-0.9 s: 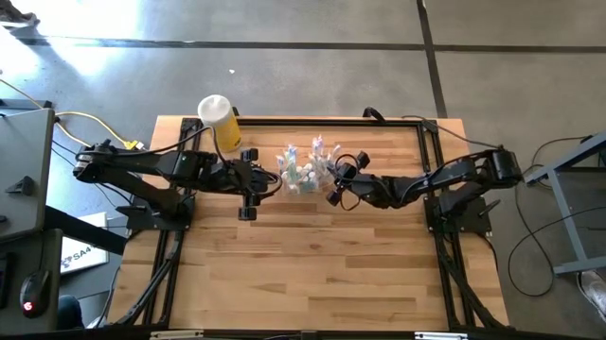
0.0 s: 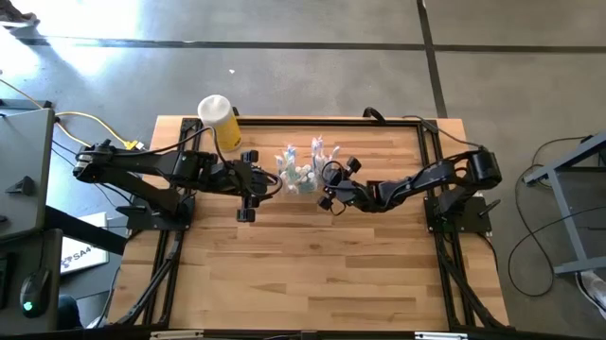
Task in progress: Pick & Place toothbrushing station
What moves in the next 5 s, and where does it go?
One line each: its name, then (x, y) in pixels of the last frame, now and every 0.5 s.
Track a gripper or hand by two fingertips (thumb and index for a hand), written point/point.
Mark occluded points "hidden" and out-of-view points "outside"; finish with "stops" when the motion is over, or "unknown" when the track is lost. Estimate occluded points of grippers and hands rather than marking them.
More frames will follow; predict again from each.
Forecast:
robot's left gripper: (273, 182)/(273, 195) (269, 183)/(268, 195) (236, 173)/(235, 185) (231, 187)/(231, 187) (243, 204)/(243, 204) (235, 210)/(234, 210) (236, 205)/(236, 205) stops
robot's right gripper: (320, 174)/(323, 170) (326, 175)/(334, 165) (359, 173)/(359, 172) (358, 197)/(358, 197) (361, 202)/(361, 202) (364, 207)/(364, 207) (364, 207)/(364, 207) (362, 208)/(362, 208) (365, 201)/(365, 201) (375, 197)/(375, 197) (377, 197)/(377, 197)

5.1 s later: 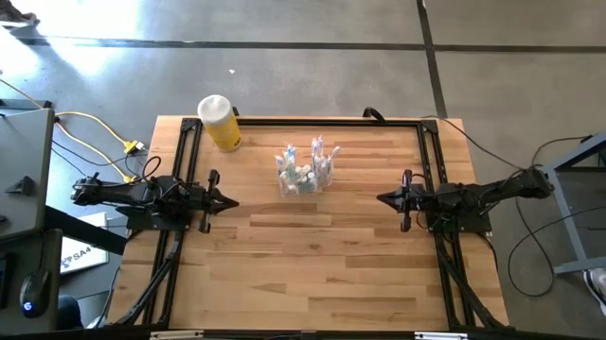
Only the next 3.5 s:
human hand: outside outside outside outside (3, 306)/(19, 305) (5, 305)/(21, 297) (7, 305)/(23, 288) (9, 304)/(25, 281)

